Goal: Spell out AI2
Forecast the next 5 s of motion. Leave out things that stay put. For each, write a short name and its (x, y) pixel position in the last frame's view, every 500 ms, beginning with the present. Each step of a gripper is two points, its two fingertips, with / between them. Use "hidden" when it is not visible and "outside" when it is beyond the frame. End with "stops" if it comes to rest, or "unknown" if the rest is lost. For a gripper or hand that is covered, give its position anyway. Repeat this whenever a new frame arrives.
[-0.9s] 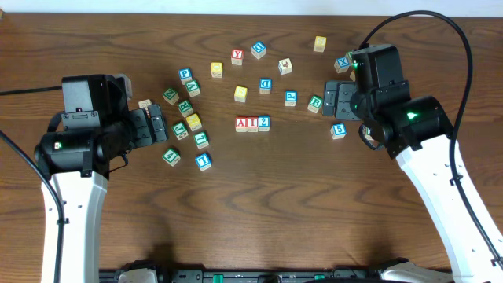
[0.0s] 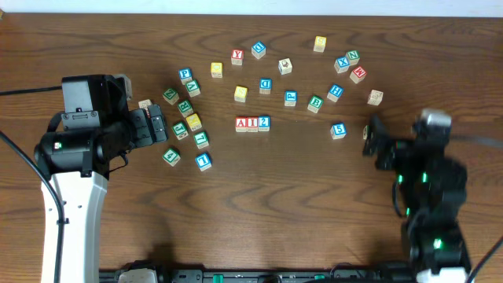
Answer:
robot's left gripper: (122, 126)/(164, 119) (122, 126)/(164, 119) (122, 126)/(164, 119) (122, 126)/(164, 119) (122, 126)/(164, 119) (115, 123)/(158, 116) (101, 116)/(148, 112) (101, 144)/(149, 140) (110, 158)/(155, 154) (115, 163)/(159, 159) (115, 163)/(159, 159)
robot's right gripper: (371, 119)/(415, 122) (359, 157)/(399, 157) stops

